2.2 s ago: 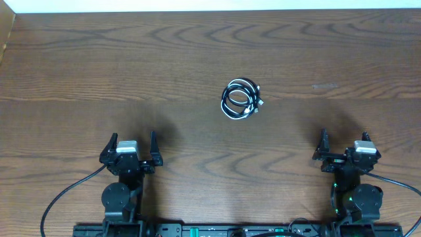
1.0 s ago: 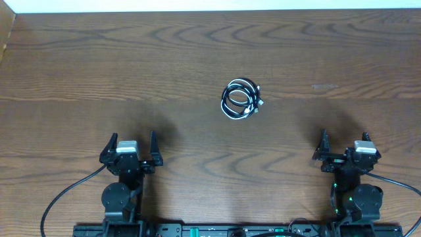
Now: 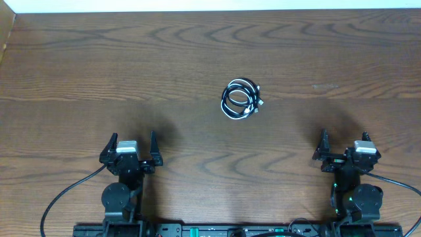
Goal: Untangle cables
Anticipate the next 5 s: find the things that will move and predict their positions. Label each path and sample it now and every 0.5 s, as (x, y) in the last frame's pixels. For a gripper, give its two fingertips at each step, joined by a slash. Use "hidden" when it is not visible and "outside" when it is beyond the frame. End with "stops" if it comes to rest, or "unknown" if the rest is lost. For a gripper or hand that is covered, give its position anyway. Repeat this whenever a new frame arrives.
robot's left gripper: (118, 135)/(152, 133) (118, 135)/(152, 133) (118, 135)/(153, 133) (131, 134)/(154, 135) (119, 129)/(157, 132) (118, 116)/(157, 119) (138, 84)/(173, 90) (138, 77)/(173, 84) (142, 83)/(175, 90) (155, 78)/(184, 81) (160, 65)/(188, 71)
robot's right gripper: (324, 130)/(362, 133) (324, 130)/(362, 133) (324, 130)/(362, 133) (324, 130)/(362, 133) (324, 130)/(362, 132) (338, 123)/(384, 125) (328, 93)/(365, 91) (299, 96)/(334, 84) (281, 110)/(308, 91) (288, 95)/(318, 84) (305, 72)/(336, 72)

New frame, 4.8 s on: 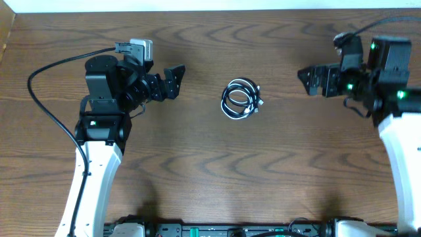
robot's left gripper: (154, 63)/(184, 68) (182, 69)/(207, 76) (209, 78)/(234, 87) (211, 89)/(231, 93) (218, 98)/(238, 103) (210, 98)/(230, 103) (210, 98)/(229, 102) (211, 98)/(230, 103) (218, 101)/(234, 105) (226, 101)/(232, 102) (228, 88)/(232, 89)
robot's right gripper: (299, 72)/(330, 68) (311, 79)/(342, 82) (315, 82)/(347, 86) (315, 82)/(347, 88) (317, 82)/(349, 89) (317, 83)/(349, 89) (317, 83)/(349, 89) (317, 83)/(349, 89) (317, 83)/(349, 89) (317, 83)/(349, 89) (313, 83)/(344, 89)

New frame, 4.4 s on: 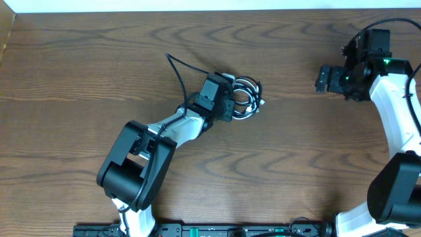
black cable: (243, 96) (244, 96) (244, 96) (245, 96) (246, 96) (247, 95) (248, 95) (232, 93) (219, 90) (216, 88) (261, 93)
white cable: (243, 99) (244, 99) (245, 99) (246, 100) (246, 100) (247, 102) (247, 105) (234, 108) (219, 107) (214, 108) (273, 94)
robot's left gripper: (225, 101)/(233, 103) (227, 98)/(231, 99) (225, 79)/(237, 83) (245, 100)/(257, 109) (248, 99)/(258, 106) (252, 104)/(253, 105) (257, 84)/(258, 85) (247, 72)/(248, 73) (227, 53)/(229, 54) (231, 57)/(232, 57) (214, 67)/(239, 79)
robot's right gripper: (317, 82)/(349, 89) (316, 83)/(348, 90) (305, 83)/(335, 89) (305, 84)/(334, 90) (304, 86)/(334, 92) (304, 87)/(334, 94) (304, 90)/(334, 96) (295, 89)/(324, 93) (221, 112)/(240, 99) (229, 101)/(229, 101) (282, 71)/(282, 71)

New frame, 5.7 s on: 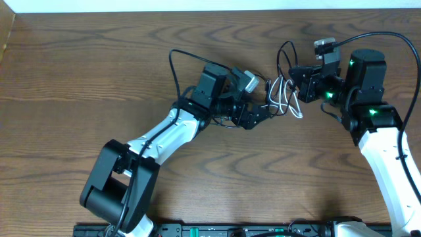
black cable: (271, 86) (270, 85) (271, 81) (272, 80) (271, 84) (263, 88) (252, 90) stops
white cable: (284, 97) (281, 97) (278, 95) (275, 94) (269, 101) (263, 110) (258, 119) (257, 122) stops
robot's left gripper: (251, 100)/(269, 114) (266, 103)/(279, 116) (269, 105)/(280, 117) (268, 111)/(269, 112) (248, 81)/(249, 81) (206, 49)/(207, 50) (202, 47)/(203, 49) (201, 50)/(203, 51) (204, 54)/(206, 55) (207, 54)/(209, 55) (207, 48)/(209, 49)
robot's right gripper: (290, 71)/(290, 71) (285, 73)/(285, 73) (284, 70)/(284, 70) (283, 70)/(283, 70) (302, 77)/(302, 77) (300, 91)/(319, 93) (280, 112)/(298, 111) (259, 130)/(275, 123) (238, 129)/(252, 117) (237, 123)/(250, 114) (229, 124)/(236, 120)

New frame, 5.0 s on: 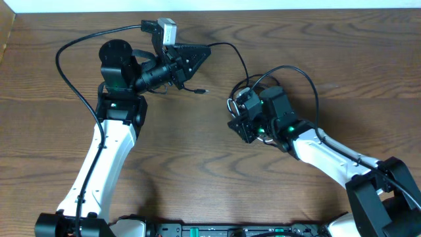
black cable: (251, 92) (253, 95) (254, 99) (257, 102) (263, 104) stops
white cable: (255, 122) (267, 109) (280, 97) (294, 82) (313, 63) (339, 55) (370, 75) (384, 81) hidden (418, 167) (417, 161)
robot's left gripper: (207, 48)/(209, 50) (208, 63)/(210, 65) (208, 74)/(210, 75) (204, 79)/(207, 79) (210, 81)/(214, 82) (224, 85)/(228, 87) (227, 87)/(231, 88) (227, 87)/(231, 89) (227, 87)/(232, 89) (229, 88)/(234, 91) (224, 84)/(228, 87)
robot's right gripper: (230, 124)/(234, 120) (235, 112)/(235, 112) (277, 74)/(277, 74) (327, 36)/(327, 36) outside outside outside outside outside outside outside

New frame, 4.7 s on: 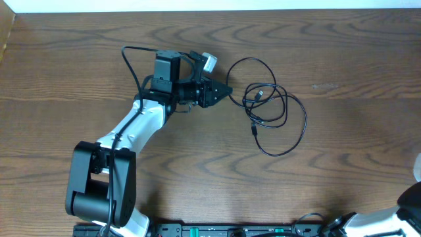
white cable: (418, 167) (416, 156) (414, 153) (414, 151) (418, 153) (419, 154) (420, 153) (420, 153) hidden hidden hidden
robot's left gripper: (227, 87)/(231, 89) (224, 84)/(228, 86) (224, 83)/(228, 85) (224, 83)/(228, 85) (224, 83)/(228, 85) (226, 84)/(231, 86) (227, 84)/(232, 86) (223, 82)/(235, 88) (196, 75)/(216, 73) (184, 90)/(208, 89) (202, 94)/(219, 105)
robot's right gripper: outside outside outside outside outside outside outside outside (360, 73)/(381, 77) (303, 87)/(323, 85) (292, 97)/(311, 94)

